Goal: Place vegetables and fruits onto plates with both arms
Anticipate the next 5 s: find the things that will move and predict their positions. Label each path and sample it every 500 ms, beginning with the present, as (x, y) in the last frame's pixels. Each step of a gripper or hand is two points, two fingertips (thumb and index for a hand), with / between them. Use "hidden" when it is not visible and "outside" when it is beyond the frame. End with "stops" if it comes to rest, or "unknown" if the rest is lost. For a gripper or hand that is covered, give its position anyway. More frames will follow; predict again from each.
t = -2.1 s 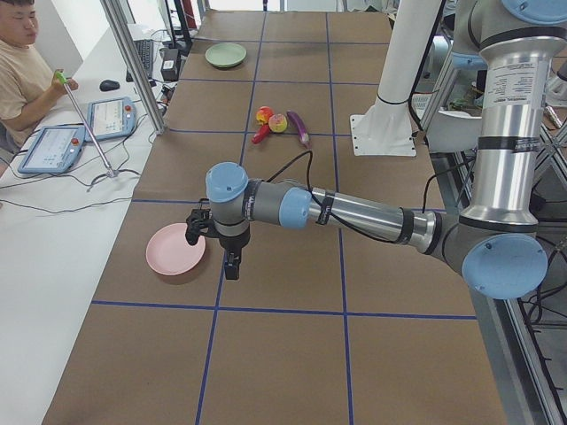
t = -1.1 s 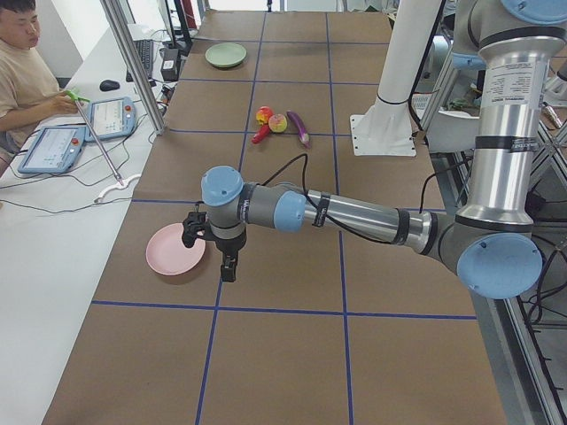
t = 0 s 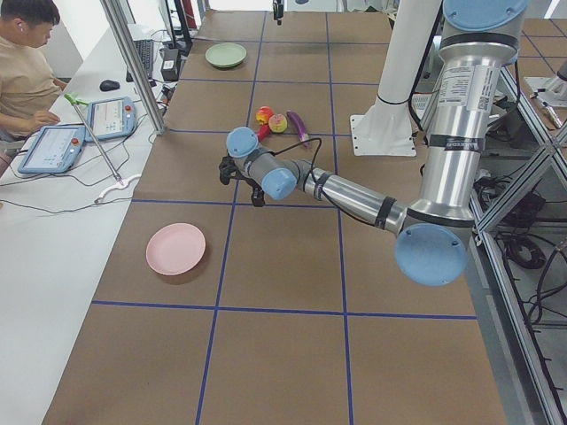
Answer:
purple eggplant: (299, 127) (299, 127) (299, 127) (299, 127) (299, 127) (299, 127) (299, 127) (299, 127) (300, 127) (295, 128) (277, 131)
human hand on the left: (53, 114)/(59, 120) (42, 120)/(48, 126) (31, 127)/(37, 131) stops
human hand on the right: (62, 87)/(67, 89) (58, 90)/(63, 92) (53, 94)/(59, 96) stops
robot's left gripper: (262, 202)/(265, 179) (272, 167)/(275, 147) (279, 148)/(287, 131) (281, 139)/(295, 125) (284, 139)/(299, 128) (289, 133)/(303, 122) (291, 131)/(306, 122) (294, 132)/(308, 123) (296, 135)/(310, 126) (301, 131)/(308, 125) (292, 116)/(297, 112)

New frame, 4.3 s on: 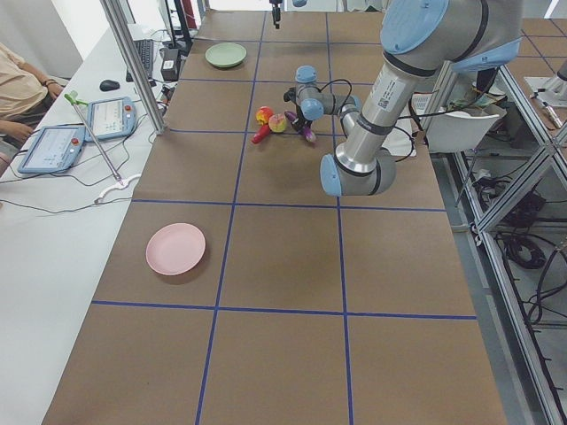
purple eggplant: (301, 127) (283, 130) (264, 133) (238, 154) (204, 198) (187, 222) (176, 238) stops
robot's left gripper: (299, 133)/(309, 127) (299, 120)/(304, 116) (273, 121)/(278, 116) (243, 159)/(246, 153) (203, 209)/(203, 203) (183, 236)/(182, 230) (182, 242)/(180, 228) (180, 237)/(177, 217) (181, 233)/(178, 213) (181, 229)/(178, 209) (180, 224)/(177, 204)
robot's right gripper: (278, 30)/(276, 26) (278, 30)/(276, 26) (276, 29)/(274, 26) (272, 28)/(270, 25) (270, 35)/(271, 32) (266, 58)/(269, 54) (266, 87)/(271, 82) (266, 103)/(273, 97) (260, 110)/(270, 104) (258, 115)/(268, 109) (258, 117)/(267, 111)

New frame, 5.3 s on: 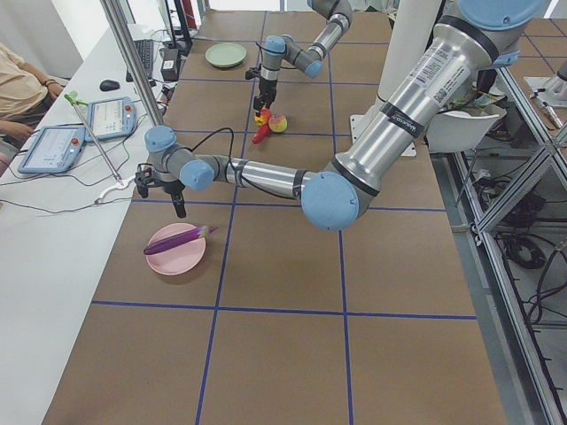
red chili pepper: (261, 134) (261, 134) (261, 134) (261, 134) (261, 134) (259, 133) (254, 133) (228, 161) (201, 190) (174, 218) (167, 228)
red-yellow pomegranate: (263, 116) (247, 93) (231, 70) (215, 46) (220, 49) (223, 50) stops
robot's left gripper: (183, 216)/(179, 196) (207, 181)/(198, 163) (233, 147)/(219, 134) (252, 131)/(237, 121) (261, 136)/(245, 127) (268, 140)/(253, 132) (255, 137)/(249, 134) (225, 142)/(221, 139) (190, 183)/(187, 179) (168, 222)/(166, 217) (164, 239)/(158, 225)
robot's right gripper: (258, 117)/(267, 112) (245, 104)/(253, 99) (221, 73)/(229, 68) (212, 50)/(219, 43) (219, 48)/(225, 41) (219, 47)/(227, 38) (223, 51)/(231, 43) (240, 77)/(249, 72) (260, 99)/(270, 94) (269, 105)/(279, 101) (270, 105)/(279, 102)

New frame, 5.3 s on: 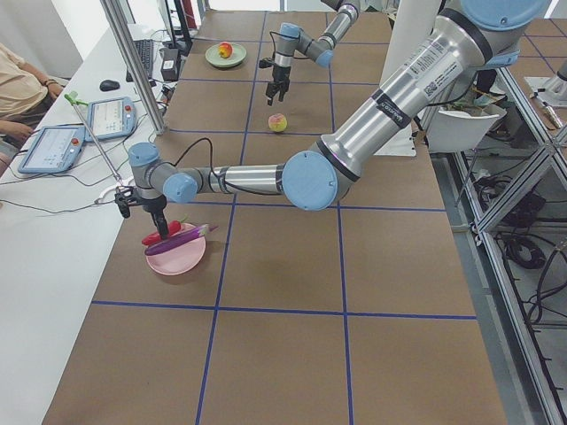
yellow-pink peach: (277, 122) (277, 122) (277, 122) (277, 123) (276, 123) (276, 122) (269, 109) (258, 91) (247, 73) (240, 63) (233, 53)
robot's left gripper: (164, 237)/(156, 219) (165, 223)/(158, 205) (168, 218)/(160, 199) (170, 218)/(161, 200) (176, 217)/(168, 198) (203, 203)/(195, 182) (218, 189)/(209, 167) (219, 185)/(210, 162) (229, 195)/(226, 171) (235, 202)/(238, 177) (240, 198)/(243, 173)
robot's right gripper: (270, 106)/(280, 102) (277, 111)/(288, 106) (276, 116)/(292, 115) (274, 119)/(291, 119) (270, 123)/(287, 124) (269, 123)/(286, 125) (269, 123)/(284, 124) (262, 111)/(277, 111) (242, 77)/(253, 73) (232, 54)/(237, 45) (232, 56)/(237, 46)

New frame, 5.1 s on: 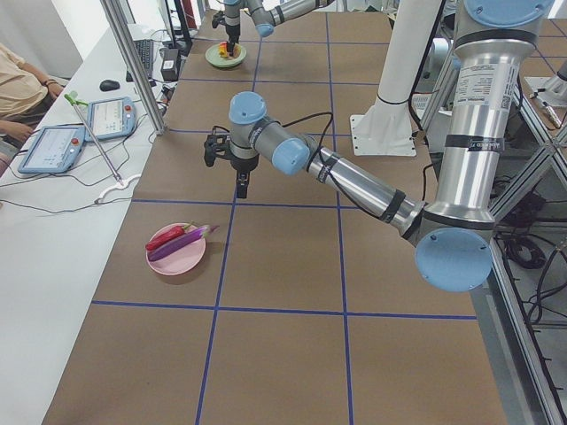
human hand on the right: (52, 95)/(58, 97) (52, 95)/(58, 97) (52, 95)/(58, 97) (52, 95)/(58, 97) (52, 95)/(58, 97) (52, 95)/(58, 97) (52, 95)/(58, 97) (52, 94)/(58, 97) (39, 83)/(45, 90) (22, 69)/(27, 80) outside
robot's left gripper: (241, 197)/(243, 173) (244, 199)/(247, 174) (249, 221)/(257, 196) (247, 237)/(256, 212) (248, 254)/(257, 229) (255, 260)/(263, 234) (258, 262)/(265, 234) (259, 263)/(265, 235) (257, 259)/(264, 232) (255, 257)/(262, 229) (254, 252)/(262, 225)
robot's right gripper: (232, 56)/(237, 47) (232, 49)/(237, 39) (249, 24)/(252, 18) (273, 14)/(274, 9) (288, 16)/(286, 11) (289, 16)/(286, 10) (283, 9)/(280, 4) stops

